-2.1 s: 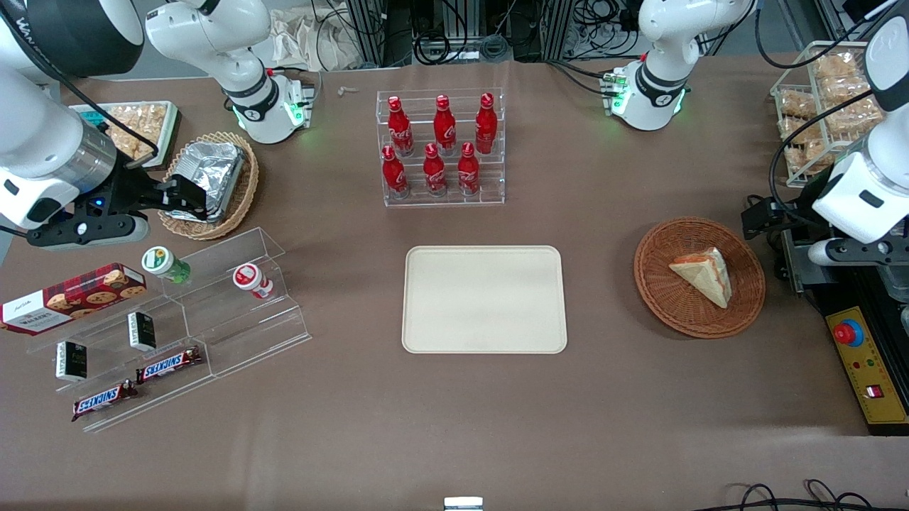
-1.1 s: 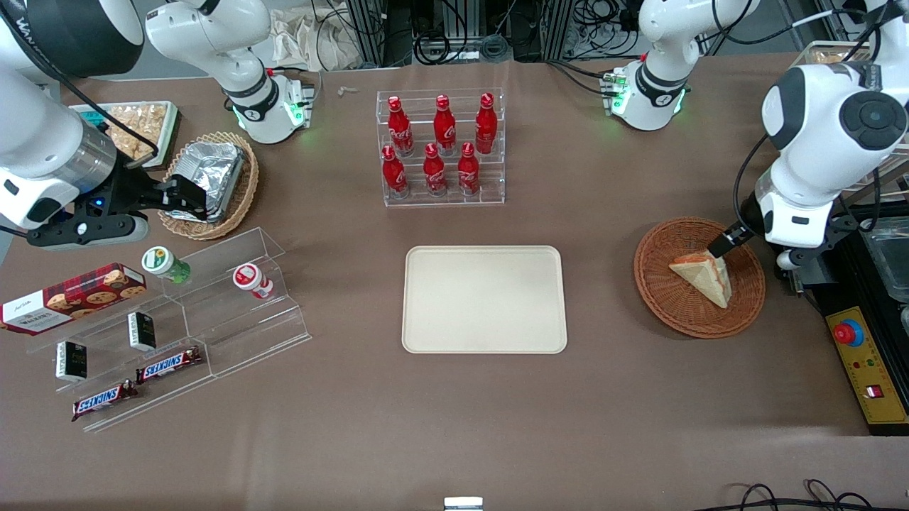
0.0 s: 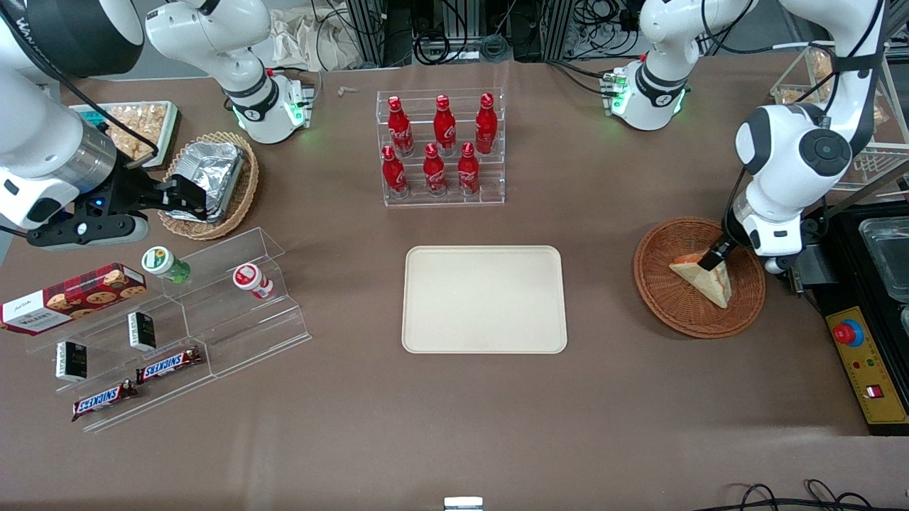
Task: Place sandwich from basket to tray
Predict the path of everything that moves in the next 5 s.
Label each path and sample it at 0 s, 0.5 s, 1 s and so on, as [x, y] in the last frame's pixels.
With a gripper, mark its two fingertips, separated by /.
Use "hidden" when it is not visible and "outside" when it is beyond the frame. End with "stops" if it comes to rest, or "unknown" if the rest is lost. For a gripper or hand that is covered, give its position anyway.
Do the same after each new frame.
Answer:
wrapped triangular sandwich: [704, 274] [704, 274] [704, 274] [704, 274] [704, 274] [706, 275] [711, 277] [722, 276] [775, 257] [758, 261] [685, 279]
gripper: [704, 268]/[725, 240] [705, 266]/[724, 238] [702, 268]/[721, 241] [700, 272]/[719, 247] [704, 272]/[718, 253] [703, 270]/[711, 261] [705, 270]/[711, 265] [721, 265]/[726, 261] [777, 244]/[784, 240] [760, 242]/[769, 241] [684, 261]/[692, 262]

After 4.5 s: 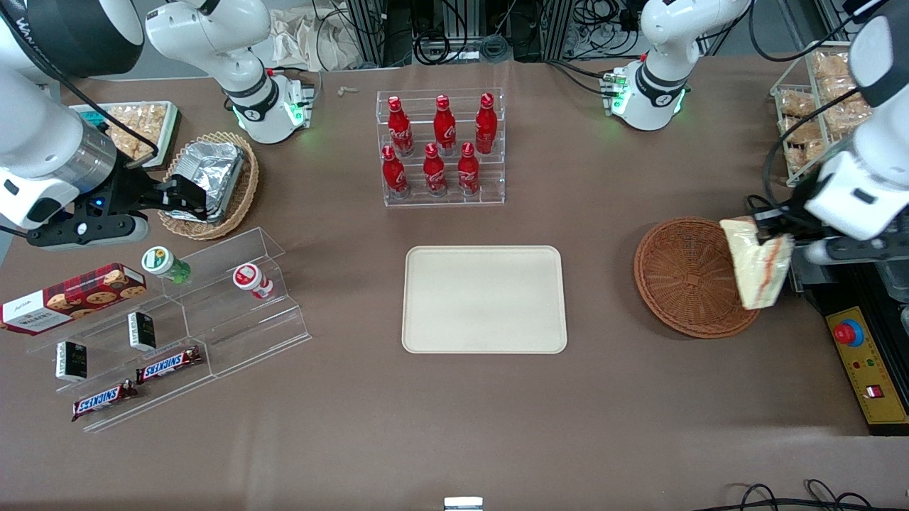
wrapped triangular sandwich: [757, 261] [683, 280] [615, 295] [575, 295] [555, 300] [552, 302] [549, 304] [545, 305] [540, 305] stops
gripper: [758, 242]/[767, 241] [681, 262]/[690, 263] [616, 280]/[623, 280] [570, 275]/[578, 275] [551, 281]/[558, 281] [549, 284]/[556, 284] [546, 288]/[552, 288] [542, 290]/[549, 290] [535, 290]/[550, 291] [524, 289]/[562, 289] [525, 292]/[563, 293]

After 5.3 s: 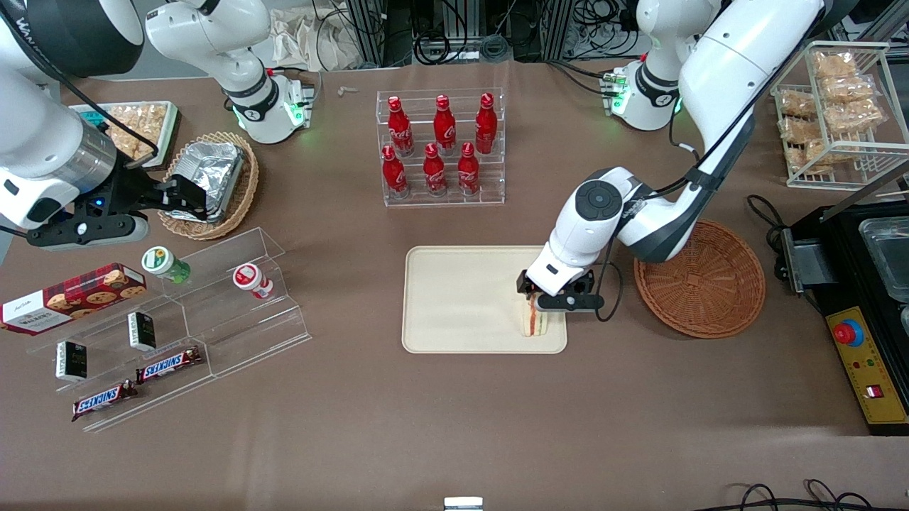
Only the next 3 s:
gripper: [528, 298]/[567, 298] [558, 309]/[601, 303] [599, 302]/[648, 291] [658, 274]/[712, 267] [640, 238]/[695, 232] [680, 223]/[738, 218] [739, 210]/[797, 206]

